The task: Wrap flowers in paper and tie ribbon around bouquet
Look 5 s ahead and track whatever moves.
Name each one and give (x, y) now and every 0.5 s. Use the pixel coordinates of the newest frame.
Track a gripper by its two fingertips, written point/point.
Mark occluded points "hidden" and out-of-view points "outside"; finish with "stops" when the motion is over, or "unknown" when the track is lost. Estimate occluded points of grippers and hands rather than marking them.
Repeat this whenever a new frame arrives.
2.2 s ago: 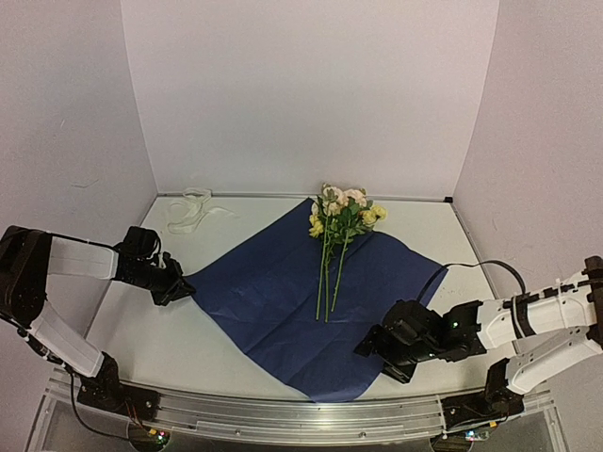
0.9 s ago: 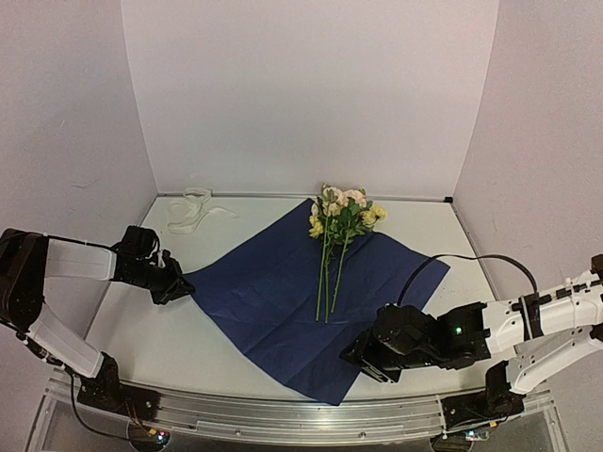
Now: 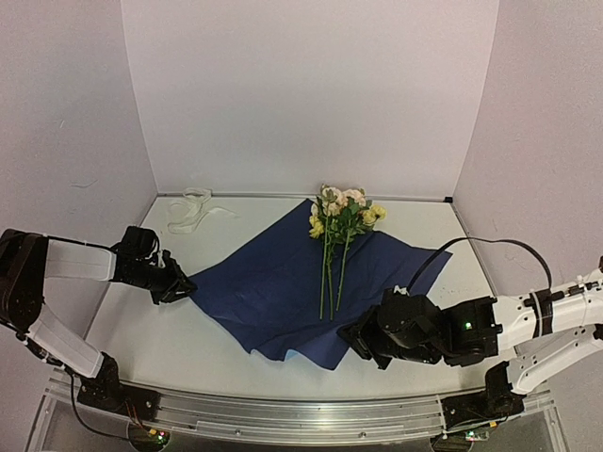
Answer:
left gripper: (196, 290)/(197, 286) (187, 262)/(198, 250) (262, 289)/(265, 285) (261, 273)/(263, 270) (264, 276)/(266, 273) (273, 304)/(277, 301) (277, 318)/(280, 315) (272, 306)/(274, 303) (276, 293)/(279, 290) (281, 276)/(284, 273) (292, 273)/(295, 270)
right gripper: (336, 331)/(341, 337) (339, 322)/(343, 328) (350, 303)/(354, 309) (365, 278)/(368, 285) (370, 266)/(372, 273) (365, 269)/(366, 275) (367, 264)/(373, 280) (380, 260)/(389, 292) (379, 286)/(385, 307) (378, 313)/(411, 320) (383, 317)/(421, 322)

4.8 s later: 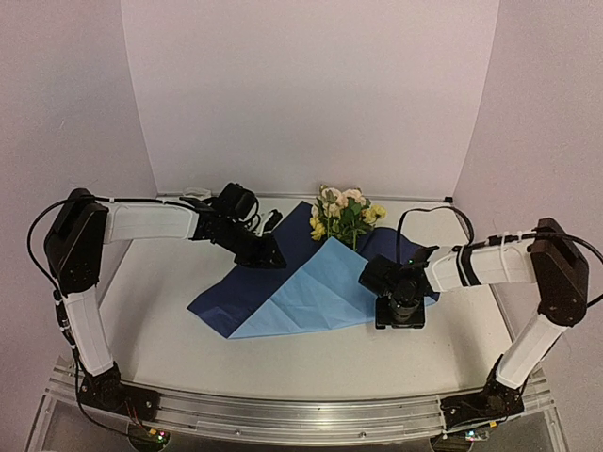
blue wrapping paper: (312, 278) (312, 278) (312, 278) (313, 278) (316, 280) (320, 288) (322, 290) (322, 290) (322, 289) (322, 289) (313, 289)
pink and yellow flowers: (345, 228) (345, 228) (345, 228) (345, 228) (346, 229) (352, 235) (355, 237) stops
left gripper: (284, 268)/(286, 266) (301, 277)/(304, 274) (318, 286)/(321, 282) (330, 287)/(334, 283) (333, 286)/(337, 283) (339, 299)/(342, 296) (355, 310)/(359, 308) (357, 314)/(360, 311) (354, 316)/(358, 313) (372, 326)/(376, 322) (369, 329)/(372, 326)
right gripper: (377, 326)/(423, 326) (391, 307)/(419, 318) (404, 289)/(415, 310) (410, 295)/(416, 309) (415, 310)/(417, 315) (417, 322)/(419, 326) (418, 325)/(421, 328) (419, 322)/(420, 328) (419, 316)/(418, 327) (417, 316)/(416, 330) (402, 312)/(403, 319)

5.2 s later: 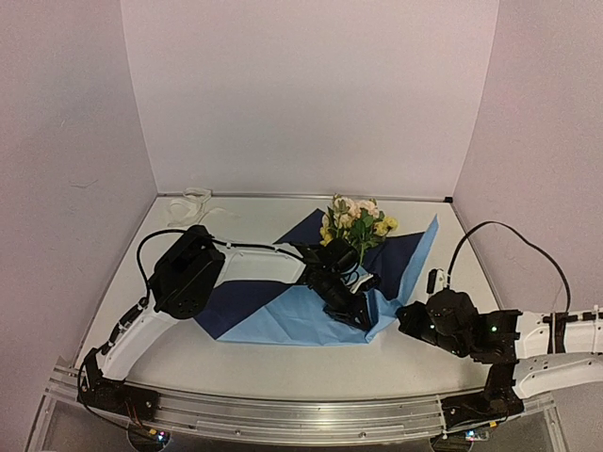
blue wrapping paper: (310, 289) (306, 287) (318, 289) (321, 290) (322, 290) (322, 290) (322, 290) (322, 290) (322, 290) (320, 287) (303, 284)
right gripper: (397, 311)/(399, 315) (390, 305)/(392, 314) (402, 301)/(404, 323) (414, 311)/(425, 337) (424, 318)/(443, 346) (427, 307)/(443, 332) (429, 301)/(443, 324) (426, 313)/(440, 334) (424, 309)/(431, 321) (426, 306)/(428, 310) (403, 290)/(403, 295)

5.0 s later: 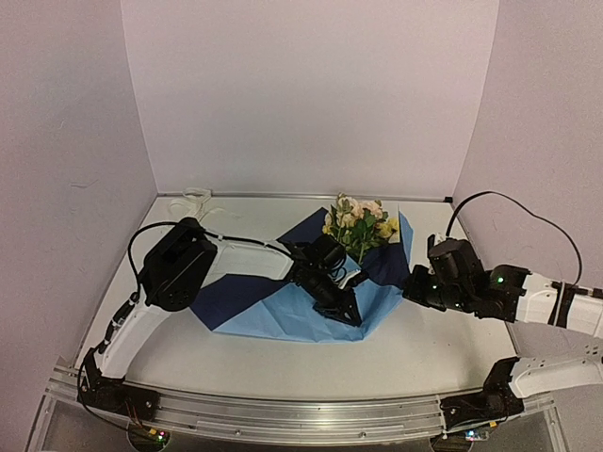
left gripper: (358, 327)/(362, 324) (360, 329)/(364, 326) (364, 334)/(367, 330) (334, 335)/(337, 331) (291, 334)/(295, 331) (272, 337)/(276, 334) (273, 336)/(276, 333) (292, 330)/(296, 327) (322, 323)/(326, 320) (351, 317)/(356, 314) (361, 331)/(366, 327)
right gripper: (402, 290)/(402, 295) (406, 293)/(405, 298) (403, 297)/(402, 301) (403, 299)/(402, 304) (404, 301)/(403, 305) (396, 297)/(395, 302) (349, 293)/(348, 298) (342, 298)/(341, 302) (368, 304)/(367, 309) (392, 310)/(391, 315) (394, 313)/(394, 317)

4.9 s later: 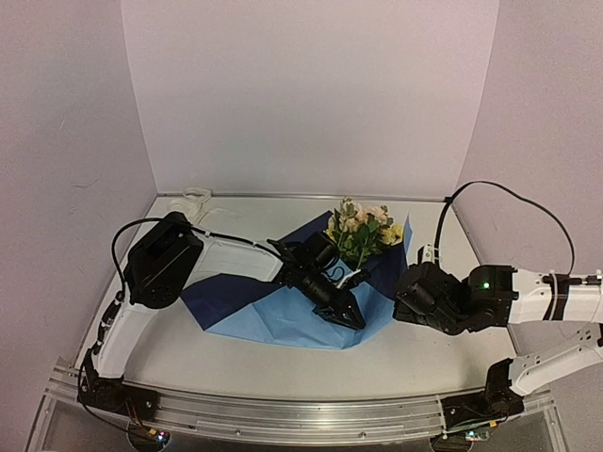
left gripper: (361, 330)/(366, 326) (361, 337)/(366, 333) (366, 344)/(370, 340) (363, 341)/(367, 337) (335, 313)/(338, 309) (269, 338)/(272, 335) (270, 324)/(277, 320) (278, 278)/(291, 272) (296, 273)/(307, 265) (307, 269)/(317, 261) (309, 269)/(320, 262)
right gripper: (394, 313)/(393, 317) (398, 313)/(397, 318) (393, 309)/(393, 313) (388, 310)/(387, 315) (390, 310)/(389, 315) (362, 304)/(361, 309) (330, 307)/(330, 312) (318, 311)/(318, 316) (322, 316)/(322, 321) (325, 320)/(326, 325) (327, 322)/(328, 327)

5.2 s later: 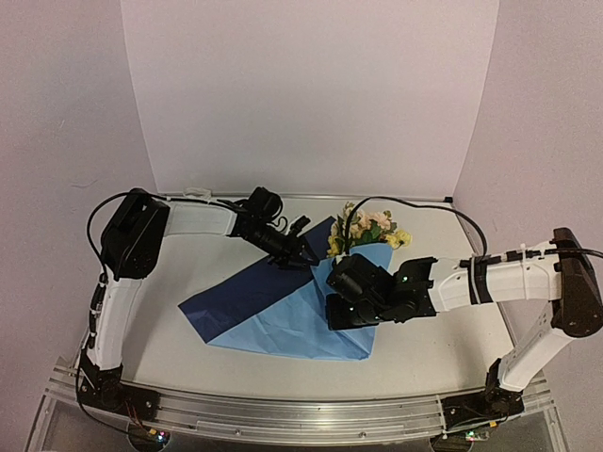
left gripper: (310, 268)/(320, 263) (312, 267)/(319, 263) (315, 266)/(318, 263) (313, 258)/(316, 254) (313, 252)/(316, 248) (313, 247)/(316, 243) (311, 244)/(314, 240) (296, 262)/(305, 251) (286, 280)/(299, 264) (306, 305)/(316, 286) (311, 315)/(320, 294)
right gripper: (328, 323)/(329, 328) (328, 323)/(329, 328) (328, 323)/(329, 328) (338, 311)/(343, 327) (333, 319)/(335, 339) (328, 328)/(326, 352) (322, 337)/(317, 365) (316, 346)/(312, 374) (310, 353)/(307, 382) stops

